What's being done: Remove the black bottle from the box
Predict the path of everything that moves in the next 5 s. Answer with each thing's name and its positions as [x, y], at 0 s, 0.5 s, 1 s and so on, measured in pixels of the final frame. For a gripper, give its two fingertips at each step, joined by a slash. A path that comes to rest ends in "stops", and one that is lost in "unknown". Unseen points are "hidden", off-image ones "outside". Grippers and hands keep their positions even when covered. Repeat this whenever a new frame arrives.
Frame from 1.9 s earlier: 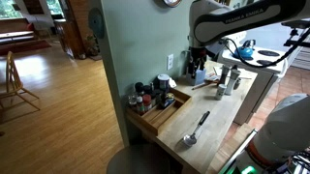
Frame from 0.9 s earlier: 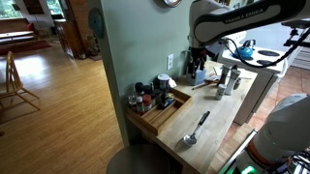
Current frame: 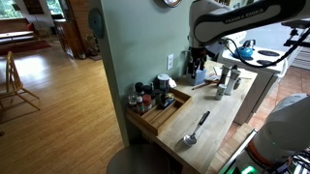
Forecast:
gripper: [201, 70]/[194, 78] [198, 69]/[190, 76] [181, 71]/[171, 75] [174, 72]/[164, 75] [174, 75]/[164, 79] [169, 77]/[161, 82] [171, 76]/[163, 82] [172, 77]/[165, 83] [170, 80]/[162, 84] [168, 80]/[160, 84] [167, 80]/[159, 83]

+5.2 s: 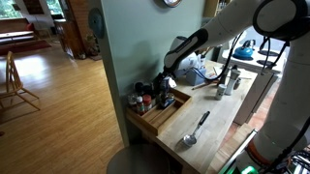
black bottle with white lid: [163, 84] [164, 79] [173, 70] [183, 61] [194, 66] [205, 70] [213, 65] [213, 69] [211, 74] [214, 78] [215, 82]
gripper: [167, 80]/[159, 83] [167, 76]/[159, 79] [172, 63]/[163, 66] [188, 56]/[179, 58] [199, 60]/[189, 62] [210, 66]/[199, 67] [221, 61]/[208, 60] [220, 65]/[207, 64] [218, 72]/[206, 70] [222, 76]/[210, 73] [222, 80]/[211, 76]

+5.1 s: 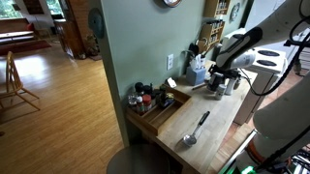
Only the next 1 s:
gripper: [222, 80]/[211, 77] [222, 79]/[210, 76] [226, 75]/[213, 73]

